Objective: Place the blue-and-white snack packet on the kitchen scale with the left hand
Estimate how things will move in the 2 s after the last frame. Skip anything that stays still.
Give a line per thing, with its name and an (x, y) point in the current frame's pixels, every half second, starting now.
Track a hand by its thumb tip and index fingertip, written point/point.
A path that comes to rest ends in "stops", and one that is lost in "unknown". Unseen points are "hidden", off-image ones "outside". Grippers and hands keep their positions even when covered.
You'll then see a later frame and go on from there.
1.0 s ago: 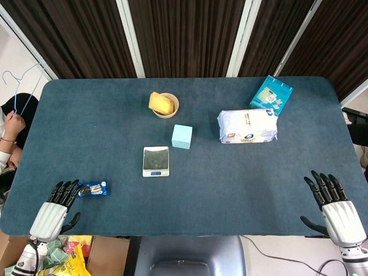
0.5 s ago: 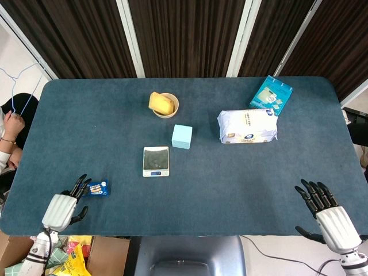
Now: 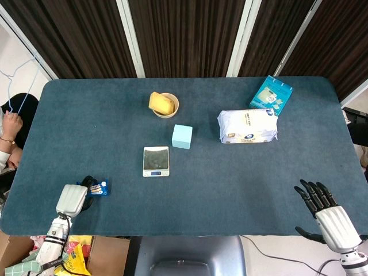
blue-and-white snack packet: (93, 189) (106, 178) (144, 164) (152, 157) (153, 156)
left robot hand: (93, 197)/(96, 182) (107, 185)/(108, 170) (144, 171)/(147, 155) (150, 167)/(153, 150) (137, 171)/(141, 147)

